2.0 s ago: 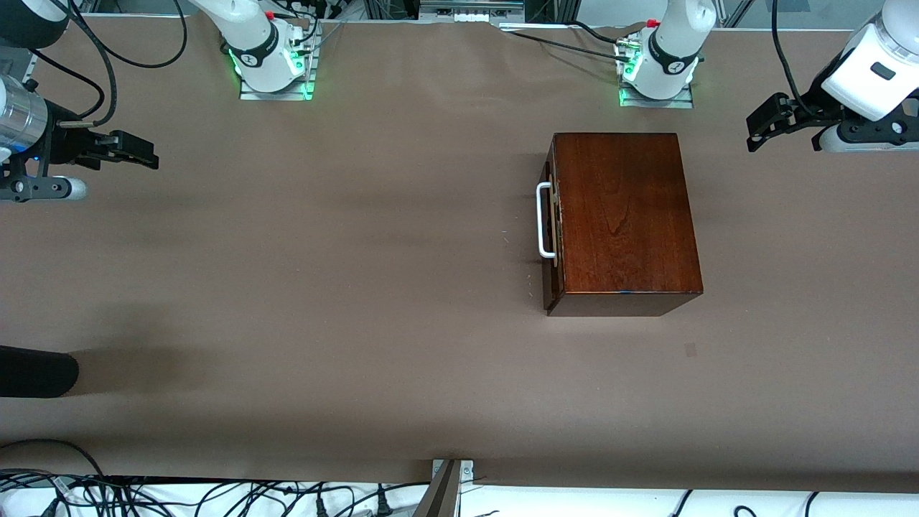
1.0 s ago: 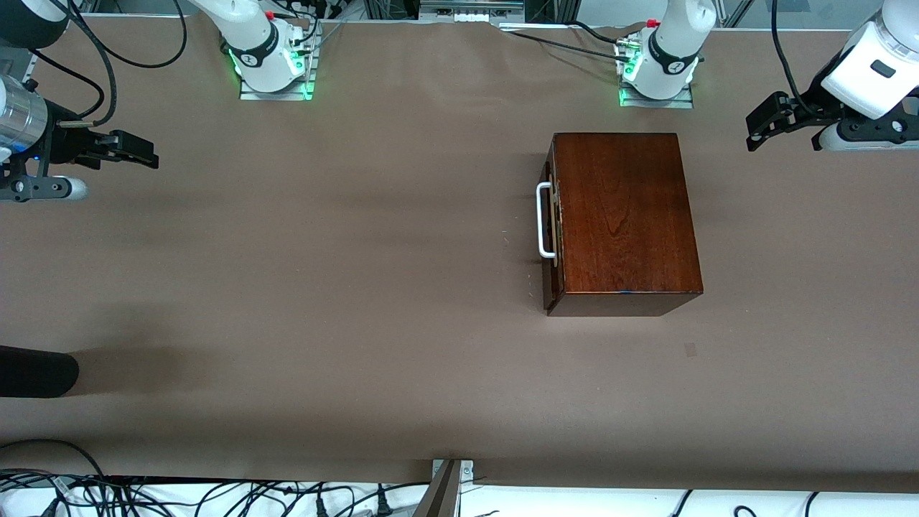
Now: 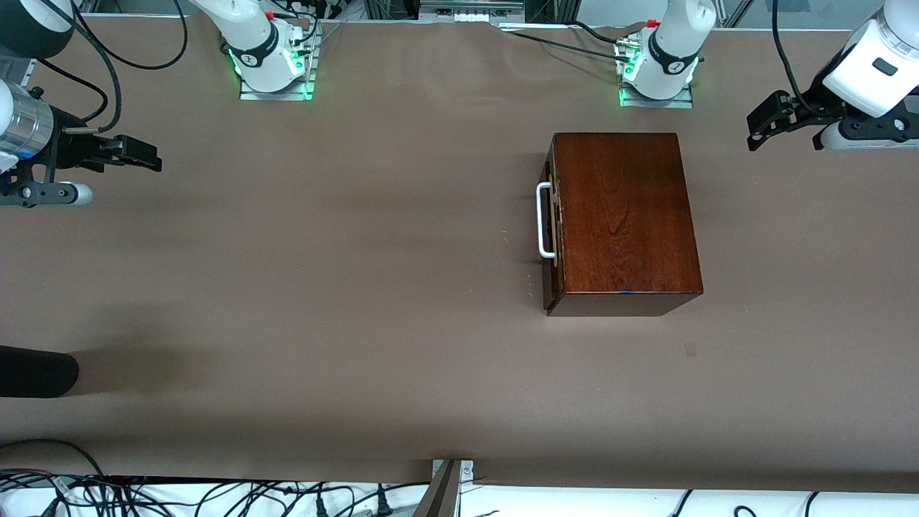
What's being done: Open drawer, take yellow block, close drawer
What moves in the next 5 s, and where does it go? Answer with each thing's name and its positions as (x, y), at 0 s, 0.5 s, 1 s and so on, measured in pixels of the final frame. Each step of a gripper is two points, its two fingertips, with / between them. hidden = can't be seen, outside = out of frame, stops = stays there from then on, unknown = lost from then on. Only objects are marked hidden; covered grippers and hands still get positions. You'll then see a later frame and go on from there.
robot's left gripper: (752, 145)/(813, 143) (752, 144)/(813, 143) (752, 144)/(813, 143) (752, 144)/(813, 143) (752, 144)/(813, 143) (749, 144)/(811, 142) (689, 143)/(749, 139) (600, 169)/(655, 166) (506, 190)/(553, 191) (490, 195)/(533, 198) (499, 203)/(540, 206)

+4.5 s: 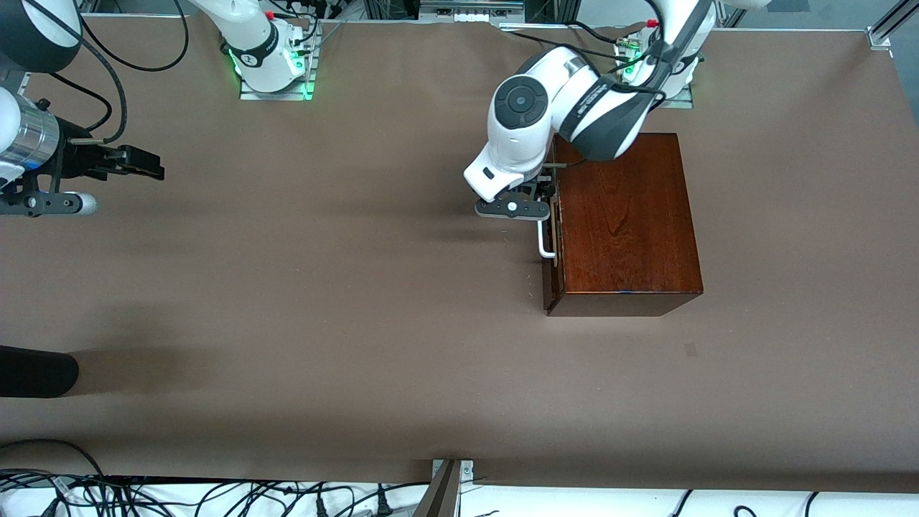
wooden drawer with white handle: (617, 221) (617, 221) (617, 221) (617, 221) (614, 221) (606, 221) (592, 221) (577, 221) (568, 221) (564, 221) (559, 221)
robot's left gripper: (491, 195)/(534, 197) (499, 202)/(540, 205) (503, 208)/(544, 210) (500, 210)/(540, 211) (498, 214)/(538, 213) (490, 211)/(529, 210) (474, 211)/(514, 210) (460, 211)/(499, 210) (452, 212)/(491, 210) (451, 213)/(490, 210) (443, 213)/(482, 210)

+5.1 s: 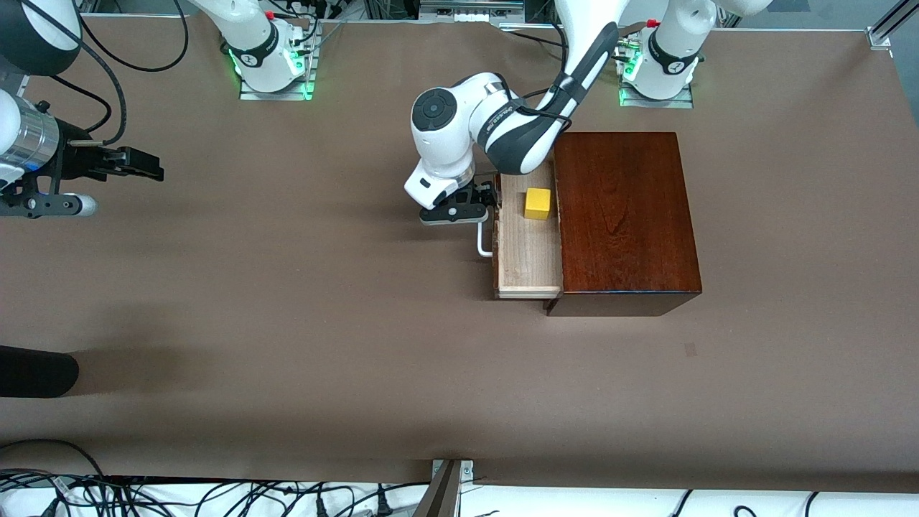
robot's left gripper: (442, 213)/(481, 210) (435, 212)/(474, 210) (434, 212)/(472, 210) (429, 210)/(469, 207) (426, 197)/(465, 194) (430, 183)/(473, 178) (488, 180)/(537, 172) (608, 167)/(664, 160) (711, 152)/(770, 148) (750, 151)/(809, 146) (767, 153)/(825, 146)
robot's right gripper: (108, 175)/(160, 175) (108, 175)/(159, 175) (108, 176)/(159, 175) (108, 176)/(159, 176) (108, 182)/(160, 182) (112, 189)/(163, 189) (123, 194)/(176, 190) (133, 187)/(188, 185) (248, 159)/(302, 163) (391, 153)/(441, 159) (483, 160)/(529, 161)

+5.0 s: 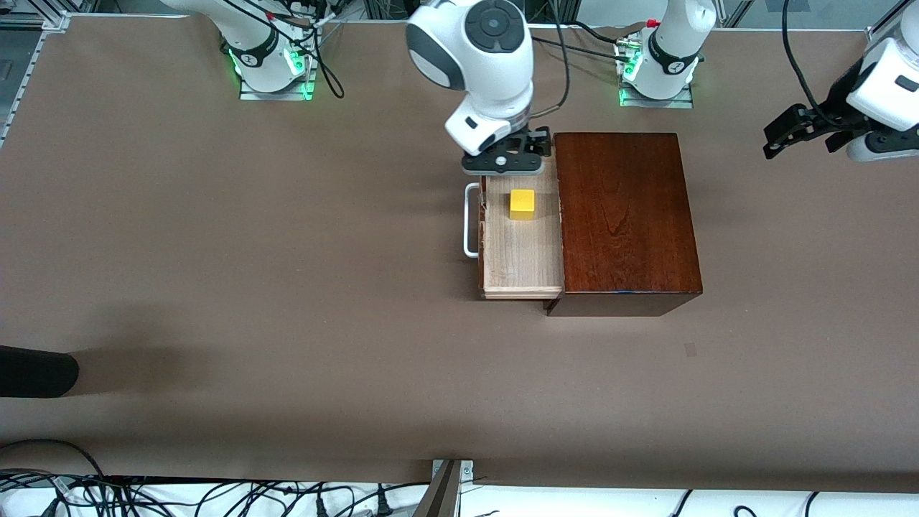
yellow block: (523, 204) (523, 204) (523, 204) (523, 204) (523, 204) (519, 200) (503, 186) (437, 158) (341, 168) (240, 193) (222, 226)
robot's left gripper: (768, 153)/(826, 146) (774, 154)/(831, 146) (775, 155)/(833, 147) (775, 155)/(833, 147) (775, 155)/(833, 147) (774, 155)/(833, 147) (773, 154)/(832, 147) (771, 154)/(830, 147) (771, 154)/(830, 147) (762, 159)/(820, 154) (714, 160)/(772, 152)
robot's right gripper: (486, 161)/(532, 161) (500, 175)/(543, 177) (498, 183)/(539, 186) (503, 197)/(544, 200) (511, 204)/(535, 207) (509, 206)/(532, 209) (495, 198)/(520, 202) (432, 158)/(461, 163) (310, 166)/(343, 169) (207, 184)/(238, 185) (208, 224)/(235, 223)

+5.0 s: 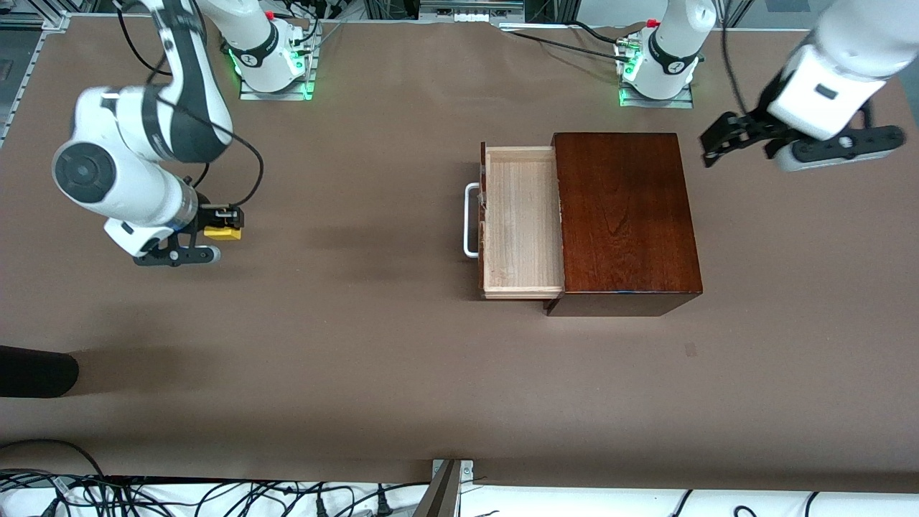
wooden drawer with white handle: (544, 221) (544, 221) (544, 221) (544, 221) (544, 221) (544, 221) (548, 221) (564, 221) (579, 221) (597, 221) (609, 221)
yellow block: (223, 228) (230, 236) (242, 242) (254, 247) stops
robot's left gripper: (709, 161)/(766, 152) (598, 170)/(649, 154) (490, 187)/(531, 163) (444, 195)/(476, 168) (437, 200)/(456, 179) (443, 199)/(444, 199) (458, 214)/(458, 214) (467, 215)/(467, 214) (491, 216)/(492, 215) (525, 221)/(526, 220) (537, 221)/(537, 221)
robot's right gripper: (209, 226)/(235, 225) (217, 236)/(241, 234) (241, 246)/(262, 244) (237, 250)/(266, 246) (232, 253)/(268, 248) (193, 242)/(231, 236) (144, 197)/(192, 191) (128, 174)/(181, 166) (122, 166)/(175, 159) stops

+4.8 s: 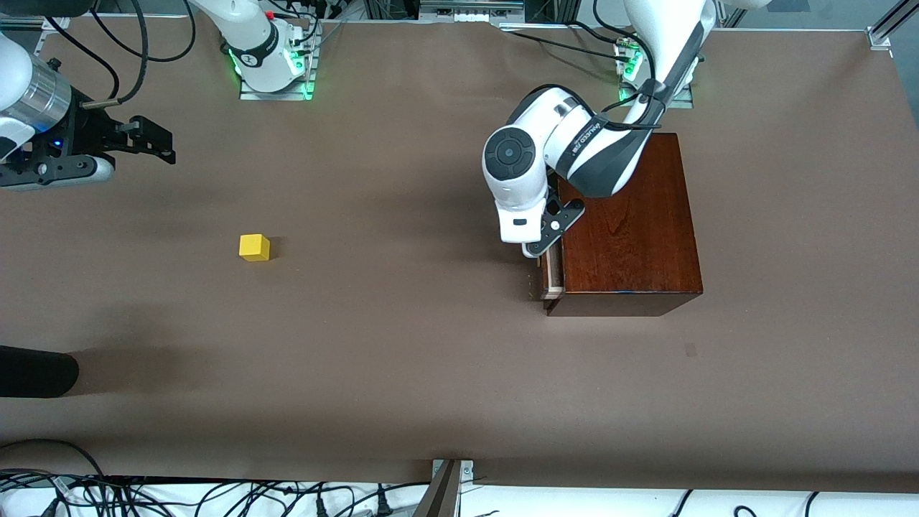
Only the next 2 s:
robot's left gripper: (529, 220)/(530, 220) (549, 224)/(549, 224) (531, 209)/(544, 199) (552, 189)/(597, 167) (680, 174)/(733, 161)

